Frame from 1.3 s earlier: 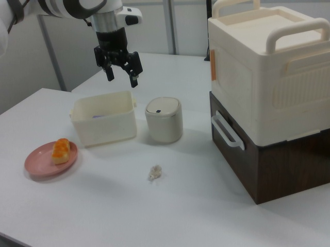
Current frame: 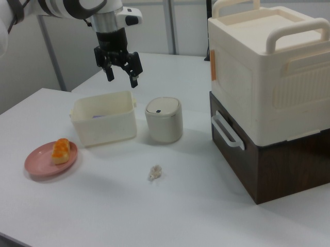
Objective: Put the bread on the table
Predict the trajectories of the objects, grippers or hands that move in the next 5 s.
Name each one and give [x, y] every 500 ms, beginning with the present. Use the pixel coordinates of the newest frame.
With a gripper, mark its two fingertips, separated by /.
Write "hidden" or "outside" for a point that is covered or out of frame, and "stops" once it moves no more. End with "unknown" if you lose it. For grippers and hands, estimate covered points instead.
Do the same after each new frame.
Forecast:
gripper: [134, 87]/[113, 81] [134, 87]/[113, 81] [134, 87]/[113, 82] [134, 87]/[113, 82] [129, 92]/[105, 89] [115, 108]/[91, 110] [97, 123]/[76, 127] [73, 127]/[56, 130] [70, 139]/[56, 140] [62, 142]/[47, 145] [66, 151]/[52, 155]

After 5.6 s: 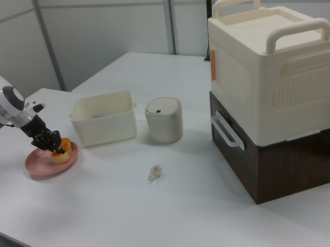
orange-topped bread loaf: [61, 151] [58, 144] [55, 138] [97, 144] [109, 154] [116, 165] [120, 171] stops
gripper: [64, 154]/[60, 155] [65, 144]/[63, 145] [59, 139]/[57, 140] [100, 146]/[97, 147] [114, 156]/[111, 157] [120, 163]/[114, 166] [127, 153]/[105, 162] [132, 126]/[108, 134] [134, 112]/[107, 118] [139, 104]/[111, 104] [150, 88]/[126, 85]

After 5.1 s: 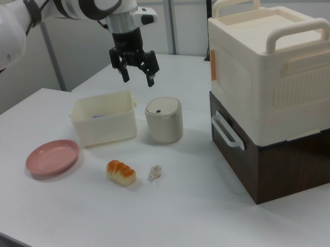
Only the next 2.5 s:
gripper: [151, 86]/[129, 82] [146, 82]/[124, 75] [137, 90]/[116, 82] [134, 90]/[113, 82] [131, 90]/[111, 82] [131, 90]/[111, 83]

